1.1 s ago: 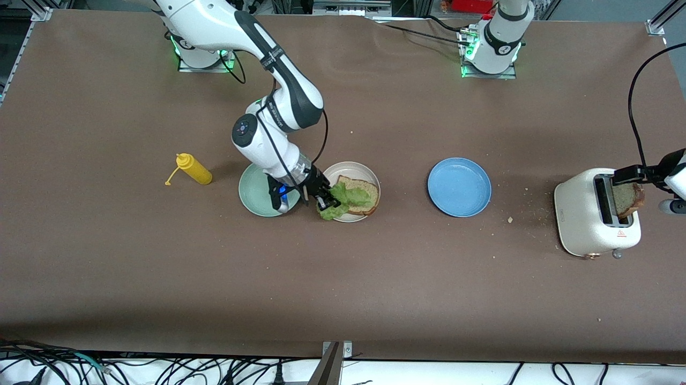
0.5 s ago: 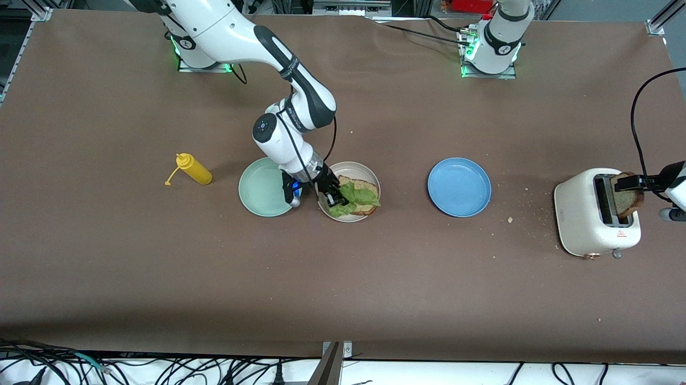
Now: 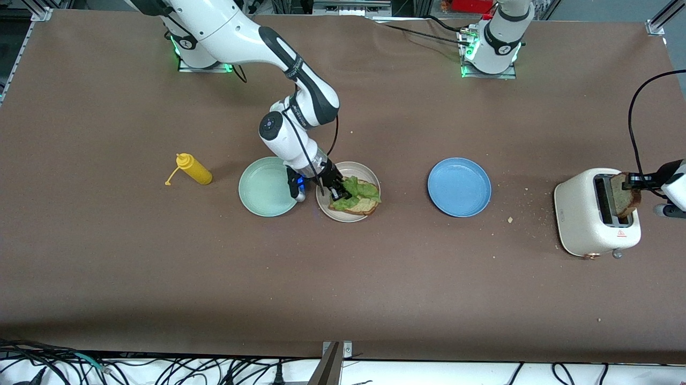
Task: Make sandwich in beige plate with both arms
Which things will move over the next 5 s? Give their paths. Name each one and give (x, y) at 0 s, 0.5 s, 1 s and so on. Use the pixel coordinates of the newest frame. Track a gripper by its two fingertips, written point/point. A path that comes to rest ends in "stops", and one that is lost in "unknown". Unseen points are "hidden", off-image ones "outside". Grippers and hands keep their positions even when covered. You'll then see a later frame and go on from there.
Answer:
green lettuce leaf: (355, 195) (347, 197) (342, 196) (339, 197) (339, 197) (338, 198) (333, 198) stops
toasted bread slice: (623, 197) (640, 194) (605, 179) (507, 165) (408, 176) (350, 185) (343, 190) stops
robot's left gripper: (622, 186)/(634, 187) (649, 182)/(652, 182) (630, 161)/(634, 162) (528, 149)/(530, 150) (424, 172)/(425, 173) (355, 178)/(356, 179) (356, 184)/(360, 189) (376, 191)/(388, 210) (413, 189)/(433, 213) (462, 163)/(494, 183) (533, 136)/(576, 148)
robot's right gripper: (348, 194)/(349, 197) (341, 192)/(344, 205) (324, 187)/(331, 211) (285, 175)/(301, 199) (195, 171)/(223, 186) (96, 173)/(134, 175) (61, 170)/(101, 171) stops

